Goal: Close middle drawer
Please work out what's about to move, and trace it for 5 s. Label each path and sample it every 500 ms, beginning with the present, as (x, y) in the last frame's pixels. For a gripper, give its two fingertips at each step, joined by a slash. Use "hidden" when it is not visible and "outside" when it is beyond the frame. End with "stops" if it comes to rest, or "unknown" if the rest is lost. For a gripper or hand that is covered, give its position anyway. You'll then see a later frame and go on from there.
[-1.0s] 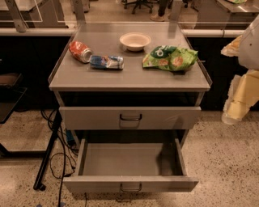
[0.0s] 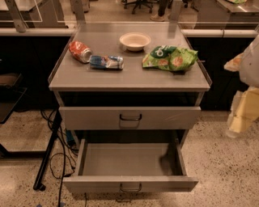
robot gripper: (225, 67)/(231, 135) (213, 103)/(218, 136) (195, 129)/(197, 134) (190, 136)/(192, 143) (185, 144)/(188, 151) (177, 153)/(179, 160) (169, 163)/(170, 169) (170, 164)/(171, 170) (175, 167)/(176, 173) (175, 169)/(176, 175) (175, 172)/(176, 177)

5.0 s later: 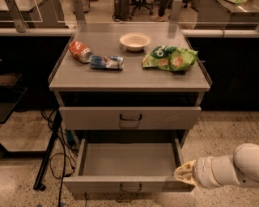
gray drawer with metal handle: (131, 165) (131, 165) (131, 165) (131, 165) (131, 165) (131, 165) (131, 165) (131, 163) (130, 157) (130, 151) (130, 148)
robot gripper: (175, 172)/(176, 177) (171, 176)/(172, 181) (168, 180)/(168, 184) (162, 184)/(163, 188) (156, 187)/(157, 192) (152, 190)/(153, 194) (151, 189)/(152, 194) (151, 184)/(154, 196) (153, 171)/(159, 205) (153, 165)/(155, 188) (155, 160)/(156, 165)

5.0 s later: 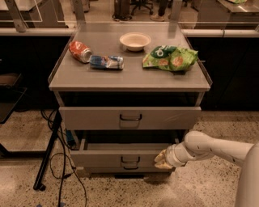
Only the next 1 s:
gray drawer with metal handle: (130, 148) (130, 145) (130, 139)
robot gripper: (155, 160)/(156, 165) (156, 155)/(157, 168) (158, 146)/(159, 179)

